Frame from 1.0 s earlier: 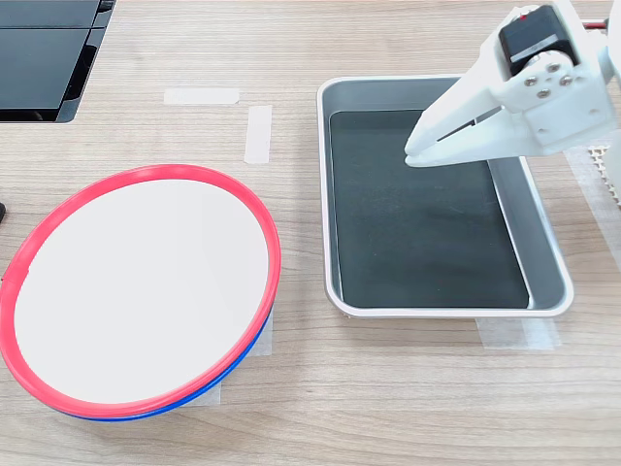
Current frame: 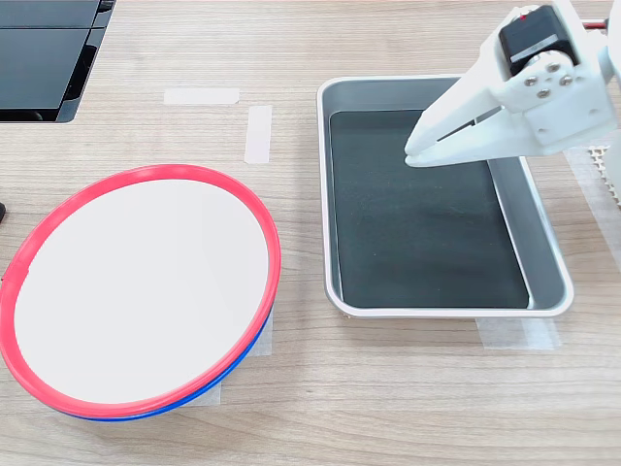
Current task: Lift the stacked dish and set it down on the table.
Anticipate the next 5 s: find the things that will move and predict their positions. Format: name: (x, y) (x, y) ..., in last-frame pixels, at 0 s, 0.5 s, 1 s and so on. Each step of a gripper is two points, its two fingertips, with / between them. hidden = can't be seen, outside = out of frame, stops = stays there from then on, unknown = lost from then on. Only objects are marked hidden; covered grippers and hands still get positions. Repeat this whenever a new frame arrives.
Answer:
red-rimmed white dish: (140, 290) (140, 290) (140, 290) (140, 290) (140, 290) (135, 289) (126, 281) (128, 248) (130, 82) (160, 56) (177, 86)
white robot gripper: (406, 150)/(407, 162) (406, 153)/(407, 164) (387, 154)/(395, 165) (296, 145)/(338, 158) (263, 221)/(305, 216) (232, 254)/(276, 244) (229, 248)/(264, 245) (239, 208)/(262, 214) (244, 50)/(260, 80) (257, 28)/(265, 61) (260, 62)/(269, 90)

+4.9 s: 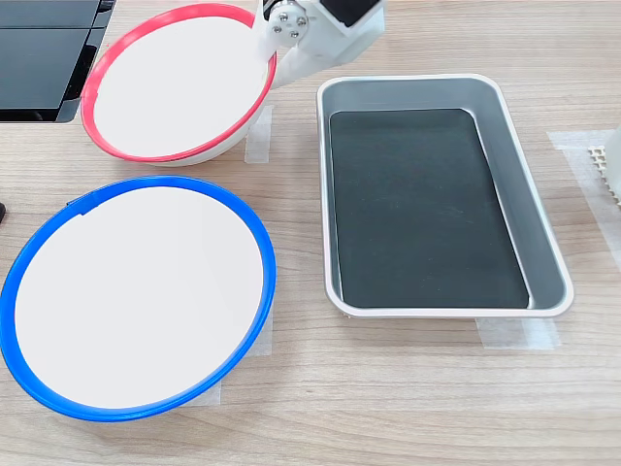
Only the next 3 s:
red-rimmed white dish: (179, 84) (169, 94) (172, 101) (177, 103) stops
white robot gripper: (262, 59)/(271, 87) (253, 73)/(262, 99) (257, 84)/(271, 104) (287, 81)/(302, 91) (329, 103)/(336, 112) (376, 145)/(376, 156) (408, 166)/(408, 178)

